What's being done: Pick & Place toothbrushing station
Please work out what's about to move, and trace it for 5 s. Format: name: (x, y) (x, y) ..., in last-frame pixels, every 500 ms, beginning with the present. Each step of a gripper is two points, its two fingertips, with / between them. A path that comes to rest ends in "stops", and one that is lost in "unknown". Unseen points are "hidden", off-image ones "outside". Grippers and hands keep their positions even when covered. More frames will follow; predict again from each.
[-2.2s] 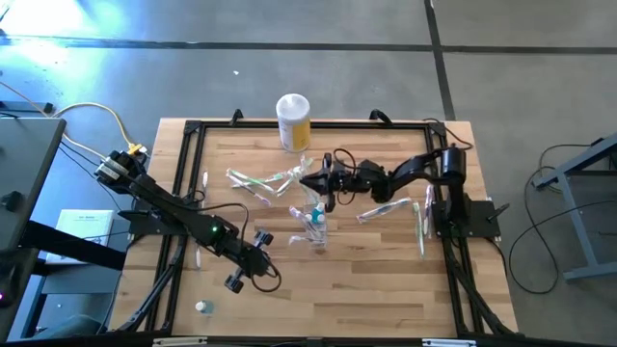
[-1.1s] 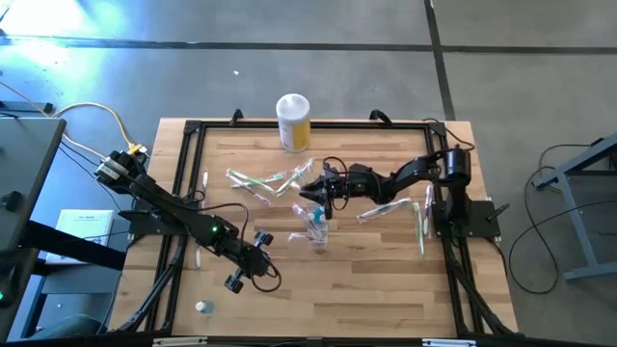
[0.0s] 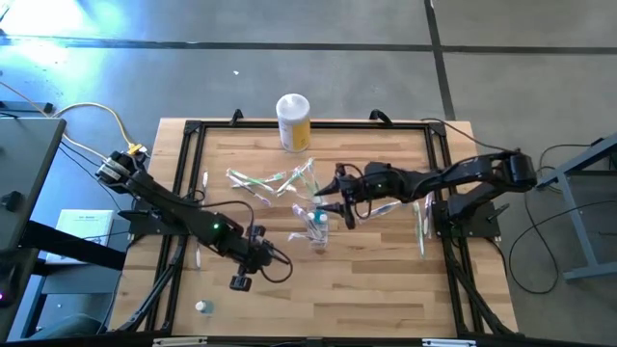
robot's left gripper: (264, 264)/(263, 268) (256, 278)/(255, 282) (257, 271)/(254, 286) (220, 278)/(226, 292) (195, 295)/(208, 307) (187, 298)/(204, 305) (191, 297)/(208, 303) (196, 303)/(212, 309) (196, 306)/(213, 312) (196, 305)/(211, 311) (199, 305)/(204, 307)

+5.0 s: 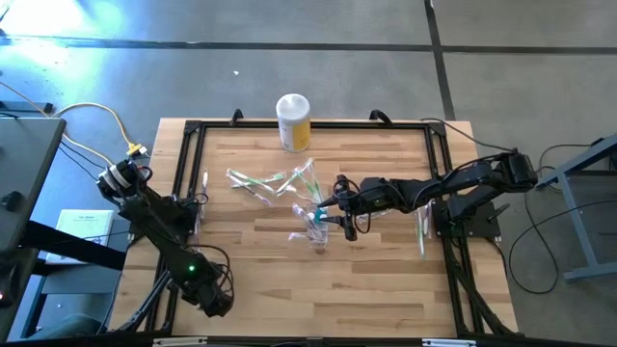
small mouthwash bottle: hidden hidden hidden (279, 211) (309, 197) (319, 199) hidden hidden (318, 215) stops
robot's left gripper: (199, 305)/(204, 307) (226, 282)/(229, 286) (235, 248)/(237, 253) (262, 214)/(263, 220) (303, 191)/(303, 196) (309, 197)/(309, 201) (309, 203)/(309, 208) (308, 204)/(309, 208) (310, 211)/(309, 217) stops
robot's right gripper: (319, 219)/(318, 208) (323, 223)/(322, 212) (325, 236)/(324, 225) (329, 240)/(328, 229) (336, 244)/(338, 232) (350, 227)/(355, 217) stops

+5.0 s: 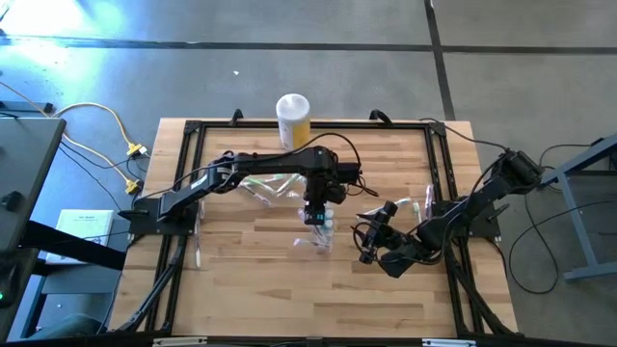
robot's left gripper: (313, 210)/(313, 216) (313, 207)/(313, 220) (318, 195)/(316, 210) (303, 189)/(297, 206) (280, 198)/(274, 214) (270, 200)/(264, 217) (269, 210)/(262, 225) (270, 215)/(263, 230) stops
robot's right gripper: (352, 225)/(357, 215) (352, 225)/(357, 215) (352, 225)/(357, 215) (355, 240)/(359, 229) (388, 238)/(394, 233) (418, 227)/(426, 223) (415, 219)/(428, 217) (414, 221)/(425, 219) (405, 221)/(415, 219) (415, 218)/(425, 215) (413, 219)/(424, 217)

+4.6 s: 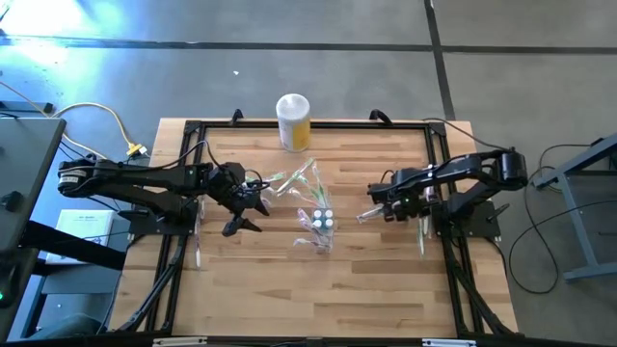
wrapped green toothbrush: (420, 229) (420, 229) (421, 229) (420, 229) (409, 224) (380, 207) hidden hidden (327, 202) (315, 202) (313, 202)
robot's left gripper: (269, 216)/(262, 231) (269, 216)/(262, 231) (269, 216)/(262, 231) (267, 218)/(261, 233) (268, 218)/(261, 232) (269, 218)/(262, 232) (269, 217)/(262, 232) (270, 212)/(265, 227) (271, 199)/(270, 214) (271, 199)/(270, 214) (262, 189)/(262, 205)
robot's right gripper: (412, 218)/(423, 216) (415, 219)/(426, 217) (418, 222)/(428, 220) (420, 224)/(427, 222) (420, 220)/(420, 219) (381, 208)/(381, 208) (340, 181)/(340, 181) (319, 188)/(319, 188) (323, 193)/(323, 193) (320, 197)/(323, 191) (321, 210)/(324, 195)

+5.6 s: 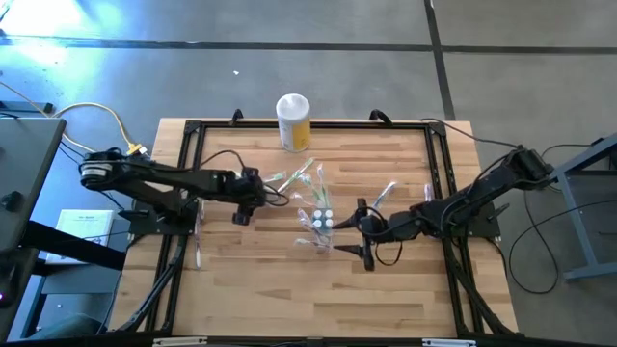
wrapped purple toothbrush: (250, 190) (251, 191) (253, 197) (255, 201) (266, 213) (282, 229) (299, 246) (306, 248) (312, 246) (319, 248) (325, 251)
wrapped green toothbrush: (259, 181) (259, 181) (247, 185) (242, 186) stops
robot's left gripper: (261, 190)/(258, 204) (259, 192)/(257, 204) (258, 205)/(258, 205) (261, 203)/(261, 203) (272, 222)/(272, 222) (297, 253)/(297, 253) (312, 259)/(312, 259) (314, 254)/(314, 254) (315, 248)/(315, 248) (315, 251)/(315, 251) (311, 258)/(309, 265)
robot's right gripper: (333, 246)/(332, 229) (334, 246)/(333, 229) (334, 246)/(333, 230) (335, 247)/(335, 230) (334, 245)/(333, 228) (327, 249)/(325, 229) (315, 246)/(317, 219) (318, 257)/(315, 230) (311, 257)/(307, 235) (310, 251)/(310, 249) (314, 258)/(313, 257)

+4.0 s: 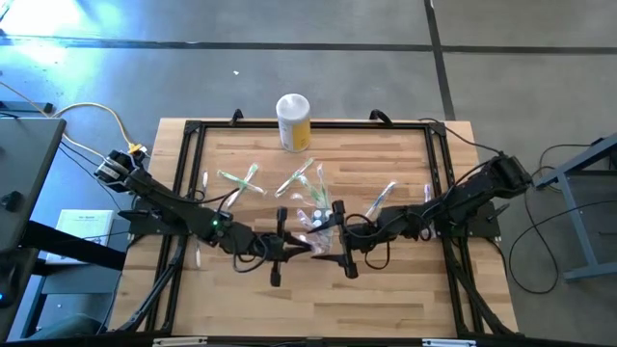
wrapped purple toothbrush: (312, 246) (319, 248) (325, 251) (329, 249) (320, 234) (318, 237) stops
robot's left gripper: (315, 248)/(315, 248) (315, 251)/(315, 251) (311, 258)/(309, 265) (297, 231)/(297, 243) (290, 226)/(290, 238) (284, 224)/(284, 235) (277, 221)/(276, 232) (264, 195)/(265, 205) (276, 174)/(276, 185) (282, 174)/(284, 182) (288, 180)/(290, 188)
robot's right gripper: (311, 257)/(307, 235) (310, 251)/(310, 249) (314, 258)/(313, 257) (334, 254)/(334, 252) (317, 233)/(317, 232) (312, 235)/(312, 235) (315, 234)/(317, 226) (318, 240)/(322, 222) stops

